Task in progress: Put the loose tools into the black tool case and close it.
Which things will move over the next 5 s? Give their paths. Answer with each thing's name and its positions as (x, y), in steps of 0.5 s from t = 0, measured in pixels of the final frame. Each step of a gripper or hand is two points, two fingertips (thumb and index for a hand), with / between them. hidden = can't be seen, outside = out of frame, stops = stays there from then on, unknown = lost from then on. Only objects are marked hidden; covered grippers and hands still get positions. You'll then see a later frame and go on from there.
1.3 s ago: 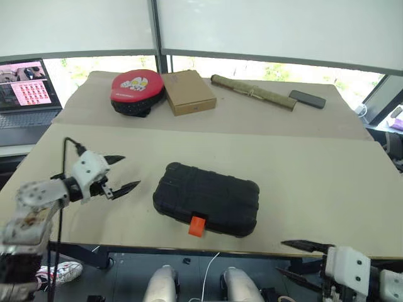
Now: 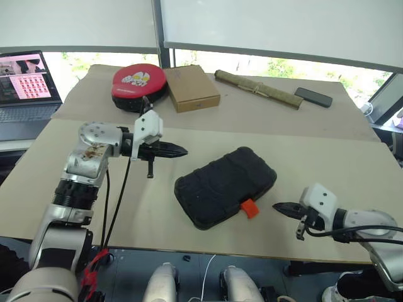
black tool case with orange latch: (225, 187) (224, 187) (223, 187) (222, 186) (220, 185) (220, 184) (220, 184) (221, 183) (220, 182) (215, 182) (212, 182)
left gripper: (188, 151)/(188, 153) (202, 164)/(202, 166) (208, 171)/(208, 174) (215, 179)/(215, 182) (219, 183)/(219, 185) (221, 184)/(221, 187) (221, 184)/(221, 186) (223, 185)/(222, 187) (223, 185)/(222, 187) (178, 172)/(179, 187) (150, 165)/(153, 186)
right gripper: (273, 205)/(273, 207) (259, 210)/(259, 212) (249, 210)/(249, 212) (239, 210)/(238, 213) (239, 207)/(239, 209) (243, 218)/(243, 220) (239, 209)/(239, 212) (242, 204)/(241, 206) (241, 201)/(241, 203) (275, 185)/(271, 201) (296, 176)/(289, 199)
human hand: outside outside outside outside outside (399, 170)/(395, 165) (390, 159)/(382, 150) (392, 160)/(383, 147) (392, 159)/(383, 147) (395, 164)/(388, 153) (397, 167)/(390, 157)

